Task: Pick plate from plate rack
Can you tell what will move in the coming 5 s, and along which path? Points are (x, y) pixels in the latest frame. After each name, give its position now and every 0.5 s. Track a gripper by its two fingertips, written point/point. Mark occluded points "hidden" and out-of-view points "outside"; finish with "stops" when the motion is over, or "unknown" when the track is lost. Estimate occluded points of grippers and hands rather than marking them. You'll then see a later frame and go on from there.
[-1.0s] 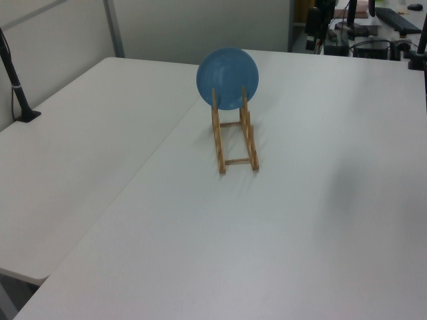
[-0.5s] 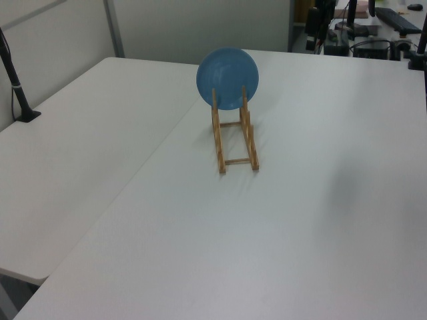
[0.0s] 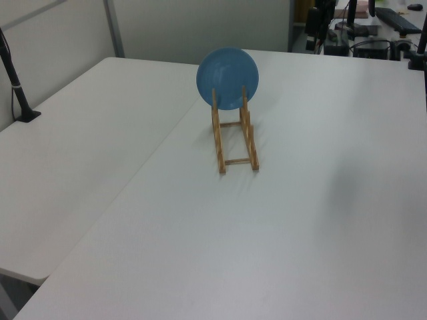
blue plate: (228, 79) (228, 79) (228, 79) (228, 79) (228, 79) (227, 78) (221, 73) (226, 62) (250, 55) (303, 74) (334, 109)
gripper: (321, 40)/(310, 50) (320, 40)/(311, 51) (311, 39)/(308, 52) (273, 36)/(267, 50) (253, 44)/(244, 56) (243, 53)/(234, 62) (239, 55)/(238, 57) (241, 39)/(240, 40) (268, 40)/(267, 40) (316, 53)/(315, 53) (337, 94)/(337, 94)

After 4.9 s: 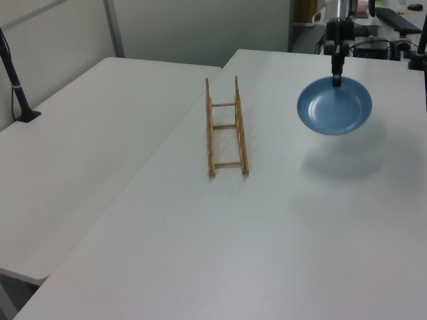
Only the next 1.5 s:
blue plate: (334, 105) (331, 126) (329, 141) (329, 145)
gripper: (336, 87)/(336, 87) (333, 113)/(332, 113) (332, 122)/(331, 123) (329, 86)/(322, 87)

